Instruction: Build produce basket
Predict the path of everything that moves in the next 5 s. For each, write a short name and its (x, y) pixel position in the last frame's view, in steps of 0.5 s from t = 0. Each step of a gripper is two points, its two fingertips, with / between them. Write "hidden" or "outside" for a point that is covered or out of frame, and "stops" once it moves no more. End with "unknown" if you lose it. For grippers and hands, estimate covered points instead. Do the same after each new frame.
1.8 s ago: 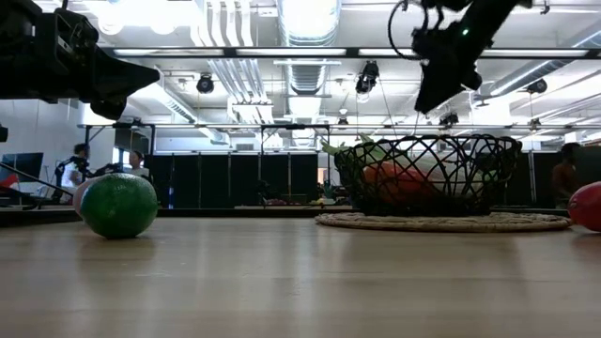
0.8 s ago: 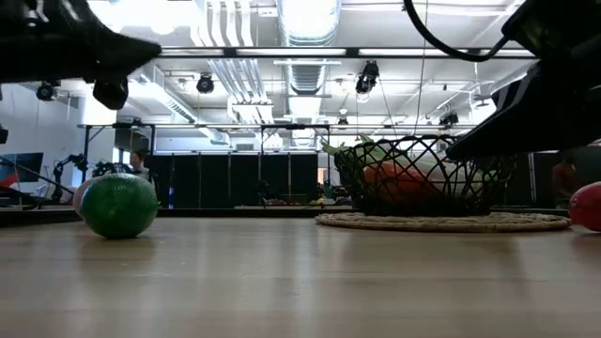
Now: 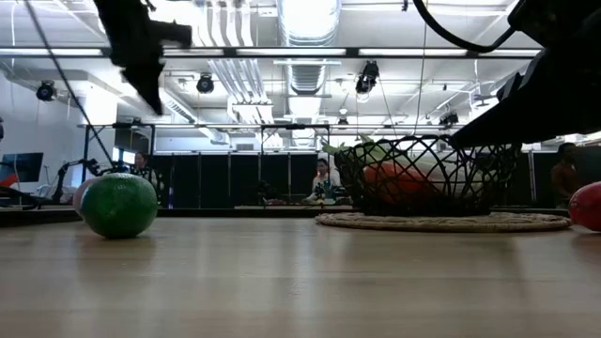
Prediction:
pink peach: (96, 199) (96, 199) (96, 199) (96, 199) hidden hidden (305, 65) (372, 96) (368, 140) (365, 144) (362, 147)
robot's left gripper: (159, 109)/(160, 112) (116, 154)/(101, 172) (118, 160)/(92, 180) (125, 183)/(96, 202) (109, 195)/(78, 213) (136, 158)/(116, 172) (321, 60)/(330, 46) (370, 118)/(394, 109) (355, 140)/(380, 132) (358, 143)/(384, 130) (349, 101)/(369, 89)
robot's right gripper: (431, 183)/(431, 183) (438, 184)/(437, 184) (440, 184)/(439, 184) (446, 184)/(445, 184) (447, 184)/(445, 184) (565, 118)/(554, 122) outside outside outside outside outside

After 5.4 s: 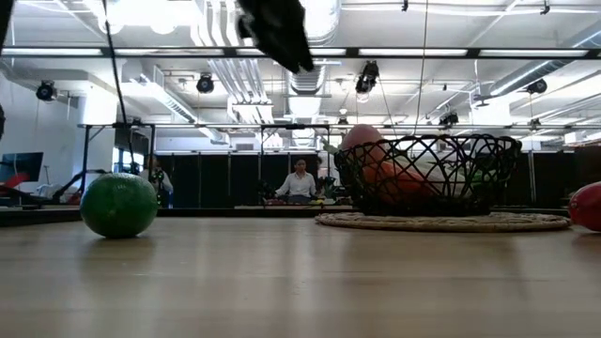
green lime: (119, 206) (119, 206) (128, 206) (129, 206) (123, 206) (108, 198) (260, 91) (423, 60) (457, 111) (449, 155) (437, 160)
robot's left gripper: (295, 66)/(307, 65) (158, 131)/(170, 123) (126, 180)/(137, 149) (163, 204)/(176, 170) (163, 213)/(156, 202) (143, 215)/(127, 217) (282, 91)/(275, 65) (454, 40)/(473, 21) (450, 117)/(472, 111) (440, 127)/(466, 123) (412, 37)/(440, 18)

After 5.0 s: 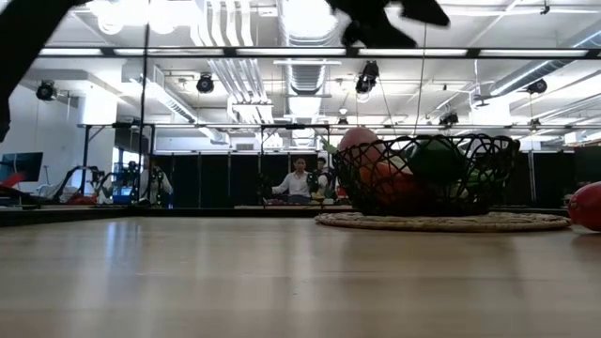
red fruit: (598, 207) (598, 207) (598, 207) (598, 207) (597, 206) (568, 195) (520, 178) (472, 160) (453, 155) stops
robot's left gripper: (412, 37)/(440, 18) (371, 15)/outside (338, 48)/outside (337, 51)/(360, 3) (337, 51)/(359, 1) (337, 51)/(359, 1) (337, 51)/(359, 2) (336, 52)/(358, 1) (325, 58)/(353, 11) (295, 32)/outside (253, 38)/(257, 6)
robot's right gripper: outside (576, 188)/(575, 188) (581, 212)/(566, 204) outside/(559, 226) outside/(569, 242) (532, 205)/(504, 192) (417, 107)/(423, 101) (436, 174)/(448, 168) (434, 156)/(449, 151) (453, 96)/(448, 110) outside/(562, 72)

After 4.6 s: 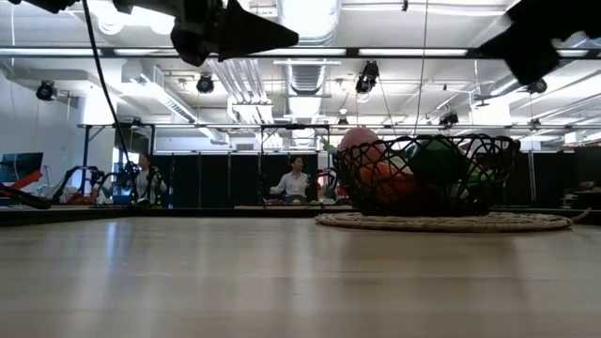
robot's left gripper: (292, 33)/outside (235, 43)/(237, 18) (176, 51)/(171, 26) (153, 67)/(151, 64) (147, 72)/(147, 72) (147, 74)/(147, 74) (148, 77)/(148, 77) stops
robot's right gripper: (482, 74)/(466, 94) (596, 68)/(556, 84) (554, 84)/(534, 92) (547, 116)/(538, 118) (481, 106)/(481, 106) (463, 93)/(463, 93) (473, 95)/(473, 95) (487, 114)/(487, 114) (493, 159)/(493, 159) (482, 154)/(482, 154) (463, 134)/(463, 134)

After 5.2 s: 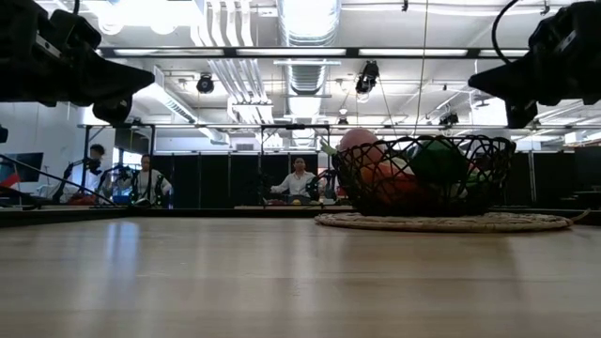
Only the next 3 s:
robot's left gripper: (150, 83)/(150, 83) (152, 97)/(152, 97) (153, 103)/(153, 103) stops
robot's right gripper: (464, 124)/(464, 124) (458, 138)/(458, 138) stops

